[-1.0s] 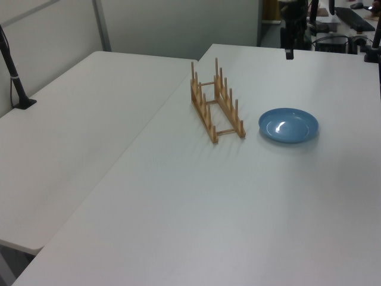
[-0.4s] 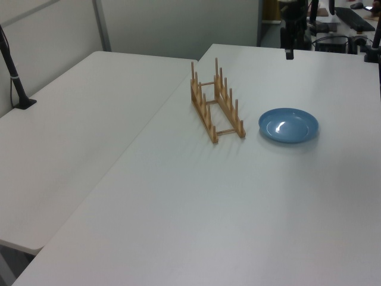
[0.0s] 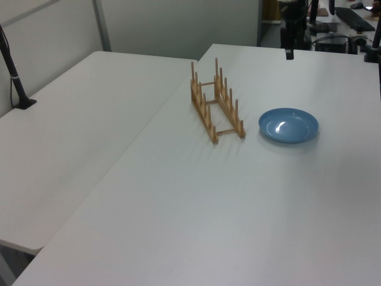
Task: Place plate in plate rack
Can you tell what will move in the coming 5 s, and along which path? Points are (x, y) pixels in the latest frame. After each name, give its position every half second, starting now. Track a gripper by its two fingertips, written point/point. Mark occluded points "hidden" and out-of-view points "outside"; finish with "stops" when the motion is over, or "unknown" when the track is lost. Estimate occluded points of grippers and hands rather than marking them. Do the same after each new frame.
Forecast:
blue plate: (289, 125) (289, 125) (289, 125) (289, 125) (289, 125) (281, 127) (283, 107) (268, 58) (237, 34) (214, 33) (206, 41)
gripper: (300, 47)/(290, 59) (293, 55)/(287, 67) (288, 81)/(286, 91) (282, 102)/(280, 110) (282, 111)/(282, 114) (281, 113)/(281, 113) (282, 98)/(283, 98) (274, 40)/(274, 41) (251, 8)/(250, 9) (229, 11)/(228, 13) (222, 17)/(222, 18)

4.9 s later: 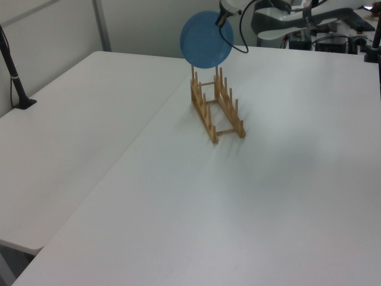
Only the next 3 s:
blue plate: (207, 39) (206, 48) (204, 57) (203, 63) stops
gripper: (223, 17)/(222, 18) (220, 24)/(219, 25) (217, 39)/(217, 40) (219, 38)/(214, 49) (219, 22)/(206, 42) (241, 40)/(224, 51) (282, 48)/(272, 58)

